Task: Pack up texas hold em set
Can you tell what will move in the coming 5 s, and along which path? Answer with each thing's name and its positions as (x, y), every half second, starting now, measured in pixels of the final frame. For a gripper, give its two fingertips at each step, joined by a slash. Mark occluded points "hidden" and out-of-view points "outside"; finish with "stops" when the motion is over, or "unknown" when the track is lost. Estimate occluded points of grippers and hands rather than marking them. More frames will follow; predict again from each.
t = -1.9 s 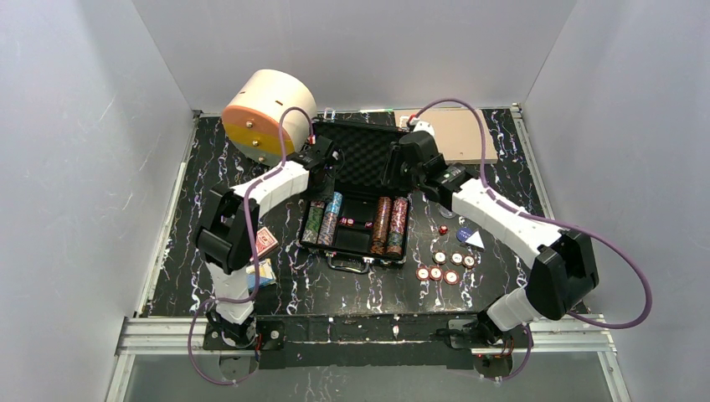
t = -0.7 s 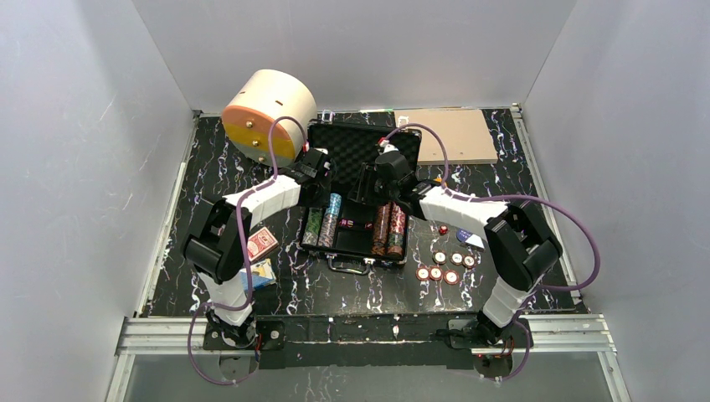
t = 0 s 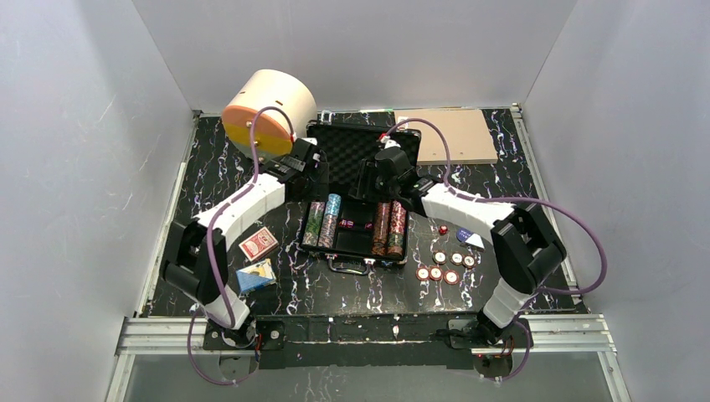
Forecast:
robot's left gripper: (300, 198)/(322, 196) (282, 211)/(312, 205) (292, 228)/(317, 218) (307, 229)/(328, 218) (311, 220)/(331, 209) (295, 211)/(321, 201) (281, 194)/(309, 186) stops
robot's right gripper: (350, 190)/(365, 193) (409, 188)/(434, 200) (421, 226)/(432, 232) (410, 224)/(419, 229) (408, 213)/(417, 217) (412, 200)/(424, 206) (356, 196)/(371, 200) (346, 206)/(351, 207) (343, 210)/(347, 211) (346, 205)/(352, 206) (403, 190)/(428, 198)

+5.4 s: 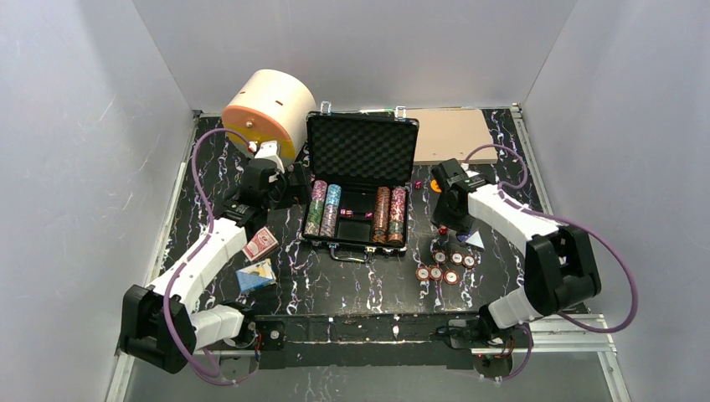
red die: (443, 230) (443, 230) (441, 230) (409, 219) (369, 206) (354, 210) stops
robot's right gripper: (439, 226)/(457, 233) (437, 223)/(448, 233) (442, 226)/(448, 231) (426, 205)/(431, 209) (362, 193)/(369, 195) (351, 206)/(357, 207) (354, 211)/(361, 212) (354, 213)/(362, 213) (352, 210)/(366, 211) (358, 204)/(364, 205) (363, 211)/(365, 212)

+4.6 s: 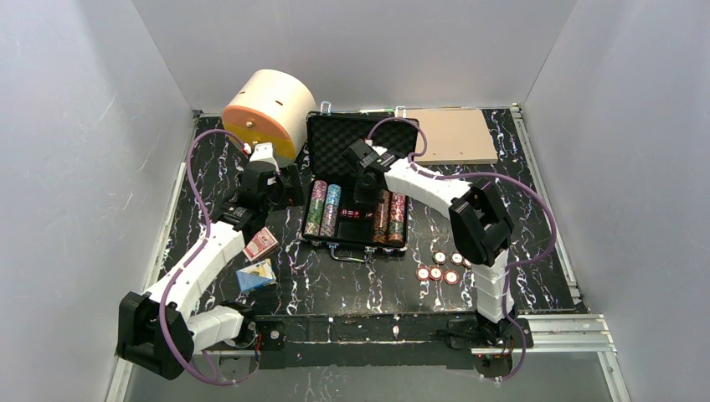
red die: hidden hidden hidden hidden (418, 184) (418, 184) (418, 184) (422, 185) (423, 185) (424, 182) (396, 189)
robot's right gripper: (361, 205)/(365, 205) (362, 212)/(364, 212) (359, 213)/(366, 214) (364, 205)/(366, 205) (431, 178)/(441, 185) (417, 179)/(432, 188) (417, 178)/(429, 184) (419, 182)/(428, 185) (417, 184)/(428, 186) (426, 179)/(432, 181) (389, 187)/(395, 189)

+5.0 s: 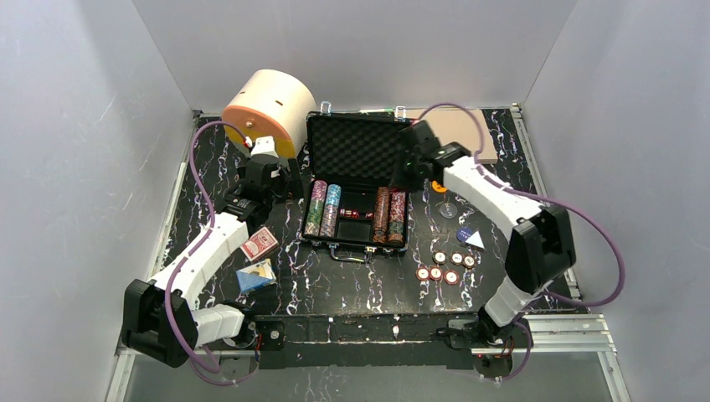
red die: (397, 189) (366, 201) (362, 208) (363, 213) stops
robot's right gripper: (390, 186)/(396, 188) (358, 201)/(364, 202) (356, 211)/(362, 212) (359, 210)/(366, 211) (358, 210)/(367, 210) (359, 210)/(366, 210) (351, 209)/(369, 205) (349, 212)/(363, 202) (351, 217)/(360, 210) (353, 219)/(361, 211) (346, 212)/(362, 200)

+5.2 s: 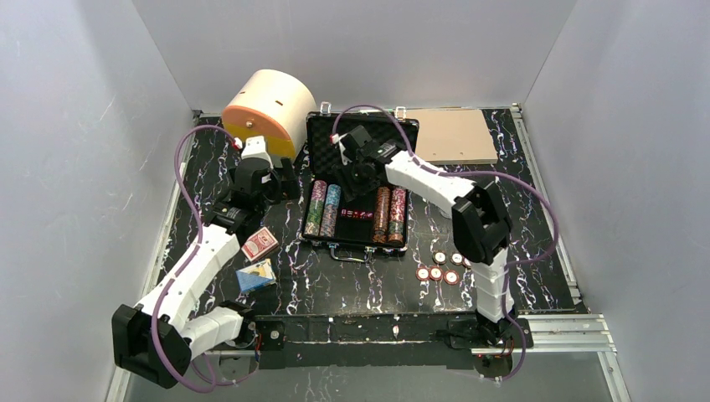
robot's left gripper: (264, 187)/(295, 180) (259, 204)/(290, 194) (257, 217)/(287, 208) (255, 219)/(285, 210) (255, 219)/(285, 209) (254, 219)/(284, 209) (254, 220)/(284, 210) (254, 220)/(284, 210) (254, 220)/(284, 210) (251, 224)/(281, 212) (246, 249)/(272, 229)
robot's right gripper: (346, 199)/(360, 192) (362, 212)/(366, 211) (361, 215)/(369, 214) (359, 211)/(365, 211) (357, 213)/(365, 213) (359, 211)/(362, 211) (355, 211)/(364, 211) (357, 211)/(361, 211) (357, 213)/(360, 213) (347, 182)/(362, 184) (366, 191)/(387, 192)

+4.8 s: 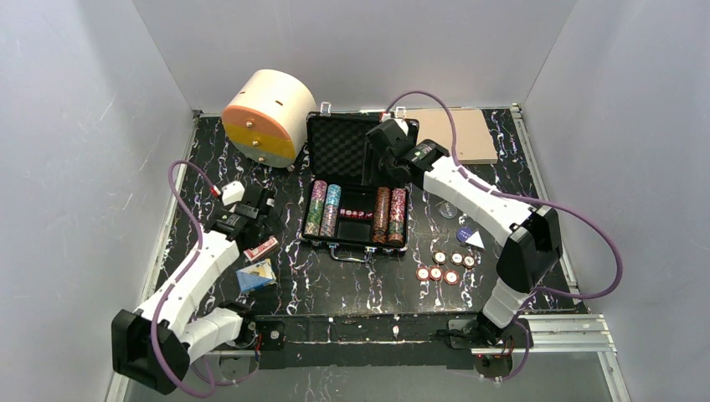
robot's left gripper: (246, 247)/(273, 227) (249, 239)/(278, 227) (257, 222)/(286, 227) (254, 232)/(280, 245) (261, 236)/(285, 249) (267, 242)/(284, 251) (240, 214)/(270, 220) (175, 187)/(207, 167) (177, 173)/(211, 151) (185, 170)/(219, 149) (197, 167)/(231, 149)
robot's right gripper: (363, 181)/(383, 183) (368, 190)/(389, 191) (369, 190)/(390, 191) (366, 194)/(387, 194) (367, 191)/(388, 190) (370, 191)/(391, 190) (333, 212)/(353, 200) (290, 262)/(295, 239) (277, 260)/(275, 234) (269, 258)/(264, 231) (265, 263)/(258, 238)

